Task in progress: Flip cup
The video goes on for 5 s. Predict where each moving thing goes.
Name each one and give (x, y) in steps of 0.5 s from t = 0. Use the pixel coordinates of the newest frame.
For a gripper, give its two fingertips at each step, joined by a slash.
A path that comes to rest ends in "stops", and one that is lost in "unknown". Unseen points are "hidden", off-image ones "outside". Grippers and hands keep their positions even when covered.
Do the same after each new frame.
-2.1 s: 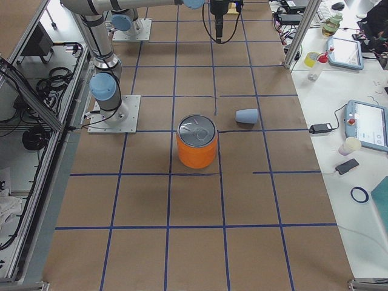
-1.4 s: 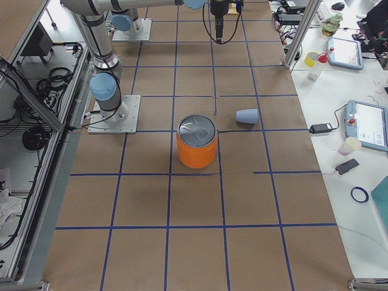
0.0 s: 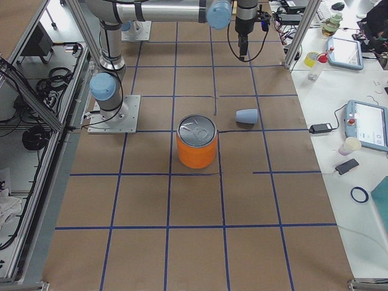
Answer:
light blue cup: (247, 116) (247, 116) (247, 116) (247, 116) (247, 116) (247, 116) (247, 101) (246, 85) (240, 66) (236, 57) (229, 55)
robot's right gripper: (246, 51)/(247, 64) (259, 83)/(259, 96) (253, 99)/(253, 112) (249, 107)/(249, 120) (249, 110)/(249, 123) (249, 112)/(249, 123) (251, 100)/(253, 111) (246, 75)/(253, 85) (236, 58)/(247, 63) (228, 52)/(240, 54) (221, 53)/(232, 53)

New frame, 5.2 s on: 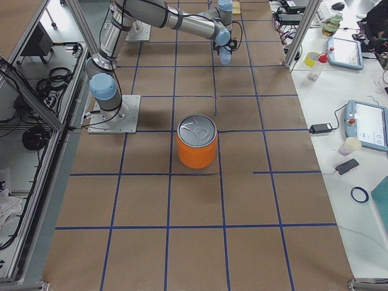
robot's left gripper: outside outside outside outside outside outside (214, 4)/(215, 5) (218, 21)/(218, 19) (221, 33)/(222, 29) (225, 41)/(225, 38) (225, 46)/(226, 41)
robot's right gripper: (218, 55)/(230, 55) (217, 57)/(229, 56) (216, 56)/(229, 55) (217, 50)/(231, 49) (222, 37)/(237, 35) (225, 30)/(241, 31) (218, 30)/(231, 37) (213, 28)/(218, 39) (212, 27)/(213, 39) stops

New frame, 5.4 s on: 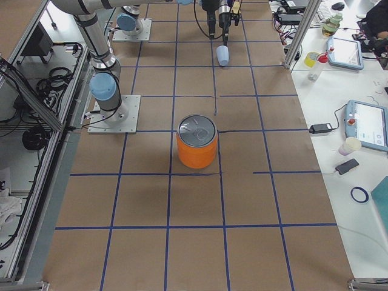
light blue cup: (222, 56) (223, 56) (223, 56) (224, 56) (227, 51) (236, 40) (233, 32) (231, 25) stops
robot's left gripper: (225, 48)/(226, 42) (223, 51)/(225, 45) (222, 52)/(224, 48) (224, 49)/(225, 48) (226, 47)/(226, 47) (238, 33)/(238, 33) (237, 30)/(238, 30) (231, 23)/(231, 23) (228, 19)/(228, 19) (230, 21)/(230, 22) (231, 21)/(230, 23)

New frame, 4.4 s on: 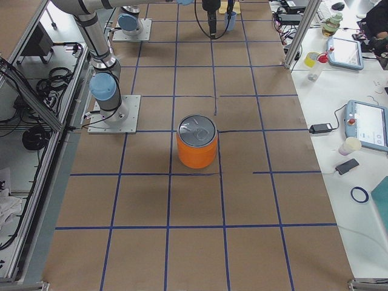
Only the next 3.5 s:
robot's left gripper: (230, 21)/(230, 21) (231, 22)/(230, 23) (231, 15)/(228, 20) outside/(219, 6) outside outside stops

